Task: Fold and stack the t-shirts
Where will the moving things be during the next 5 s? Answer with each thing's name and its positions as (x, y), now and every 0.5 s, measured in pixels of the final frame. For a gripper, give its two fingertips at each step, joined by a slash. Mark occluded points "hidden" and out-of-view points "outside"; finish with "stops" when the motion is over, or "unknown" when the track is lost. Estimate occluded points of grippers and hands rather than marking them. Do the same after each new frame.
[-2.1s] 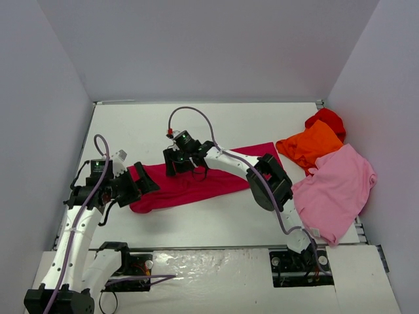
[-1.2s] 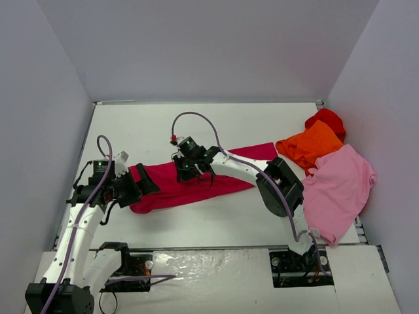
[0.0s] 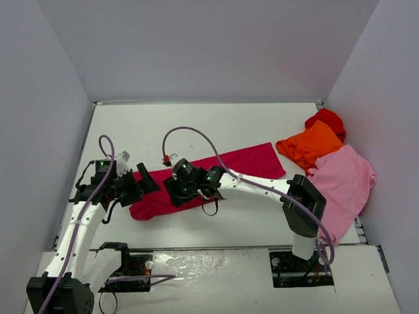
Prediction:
crimson folded t-shirt: (204, 181) (202, 181) (210, 170) (215, 164) (215, 166) (215, 165) (214, 165) (213, 166) (211, 168) (210, 169) (207, 172)
left gripper: (160, 189)/(142, 198) (162, 179)/(143, 190) (159, 177)/(139, 187) (156, 178)/(137, 187) (156, 182)/(136, 191) stops
right gripper: (174, 205)/(179, 206) (185, 179)/(189, 179) (189, 169)/(193, 168) (188, 164)/(195, 163) (172, 156)/(177, 155) (174, 162)/(179, 161) (173, 162)/(177, 161) (171, 164)/(177, 163) (170, 167)/(176, 165) (169, 169)/(174, 167) (165, 171)/(171, 170)

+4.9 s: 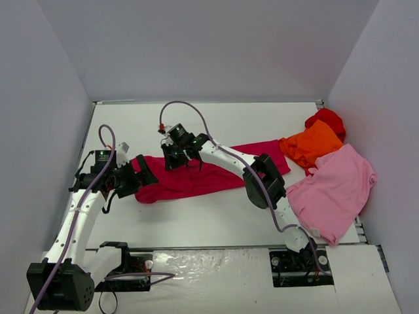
crimson folded t-shirt: (208, 171) (204, 176) (200, 181) stops
right gripper: (166, 170)/(172, 169) (161, 175)/(167, 174) (156, 181)/(163, 179) (158, 178)/(164, 176) (159, 176)/(166, 174) (158, 177)/(165, 175) (156, 178)/(164, 176) (155, 179)/(163, 177) (154, 179)/(163, 177) (154, 179)/(163, 177) (157, 181)/(165, 179)

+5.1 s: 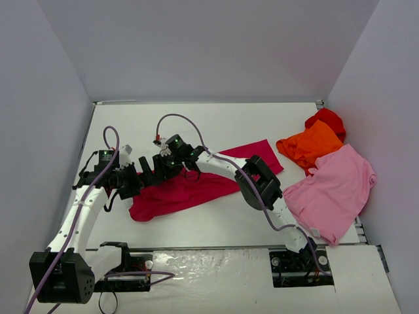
left gripper: (160, 184)/(140, 194) (160, 184)/(140, 194) (160, 184)/(140, 194) (160, 184)/(140, 194) (160, 184)/(140, 194) (160, 184)/(140, 194) (158, 185)/(140, 194) (158, 186)/(139, 195) (158, 187)/(139, 197) (157, 190)/(138, 200) (155, 190)/(135, 200)
right gripper: (157, 182)/(166, 180) (158, 179)/(167, 178) (158, 180)/(166, 179) (157, 181)/(165, 179) (158, 180)/(164, 179) (156, 179)/(163, 177) (154, 185)/(162, 183) (153, 189)/(161, 187) (154, 194)/(163, 192) (156, 202)/(165, 200) (153, 209)/(163, 207)

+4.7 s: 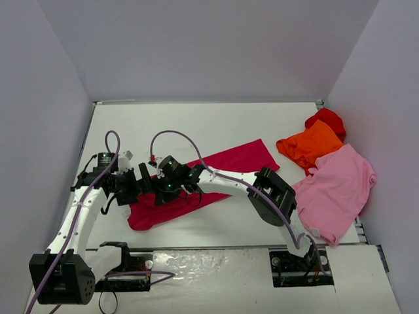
crimson folded t-shirt: (195, 185) (195, 185) (195, 185) (194, 185) (194, 185) (196, 181) (200, 175) (200, 176) (200, 176) (201, 174) (203, 168)
left gripper: (157, 190)/(138, 201) (154, 190)/(134, 199) (156, 187)/(135, 197) (166, 181)/(150, 194) (174, 175)/(161, 190) (186, 166)/(173, 180) (197, 154)/(182, 165) (184, 146)/(165, 154) (174, 163)/(160, 168) (170, 172)/(165, 174) (172, 163)/(167, 165)
right gripper: (156, 205)/(165, 203) (152, 211)/(162, 209) (154, 210)/(167, 210) (192, 184)/(201, 185) (215, 173)/(223, 173) (226, 171)/(233, 172) (233, 173)/(240, 173) (230, 181)/(238, 181) (232, 179)/(239, 180) (237, 176)/(244, 177) (244, 178)/(250, 178)

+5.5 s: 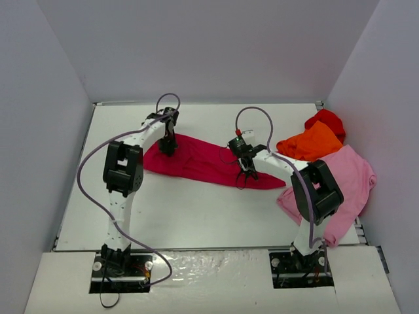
crimson folded t-shirt: (206, 162) (204, 159) (204, 158) (205, 158) (208, 154) (195, 163) (188, 166) (184, 167) stops
left gripper: (174, 154)/(169, 156) (176, 155)/(171, 156) (179, 157)/(174, 157) (179, 161)/(173, 161) (180, 157)/(174, 157) (154, 130)/(149, 132) (155, 145)/(150, 148) (159, 172)/(155, 175) (162, 205)/(157, 207) (166, 206)/(162, 209) (169, 204)/(164, 206)
right gripper: (252, 179)/(257, 179) (253, 180)/(258, 180) (254, 182)/(258, 181) (254, 183)/(258, 182) (255, 185)/(259, 184) (227, 206)/(232, 204) (217, 189)/(226, 189) (214, 181)/(228, 183) (219, 210)/(234, 213) (212, 216)/(225, 220) (217, 225)/(226, 229)

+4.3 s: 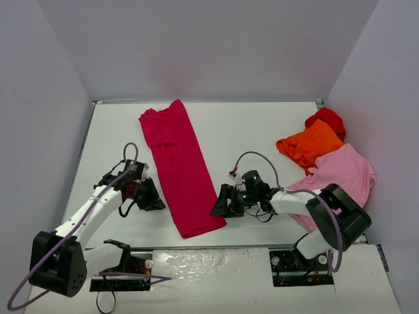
crimson folded t-shirt: (183, 167) (182, 168) (181, 169) (181, 169) (182, 169) (183, 168) (184, 168) (182, 171) (180, 173) (181, 174) (179, 177)
left gripper: (166, 207)/(161, 209) (168, 205)/(163, 207) (170, 202)/(164, 206) (171, 200)/(164, 205) (173, 196)/(165, 201) (176, 181)/(166, 186) (179, 168)/(167, 173) (179, 169)/(167, 174) (178, 167)/(166, 173) (181, 152)/(172, 156) (179, 153)/(170, 157)
right gripper: (211, 213)/(225, 217) (215, 222)/(226, 226) (216, 226)/(225, 231) (214, 226)/(221, 230) (212, 225)/(220, 228) (211, 216)/(224, 219) (209, 209)/(227, 212) (202, 223)/(218, 223) (209, 228)/(217, 228) stops

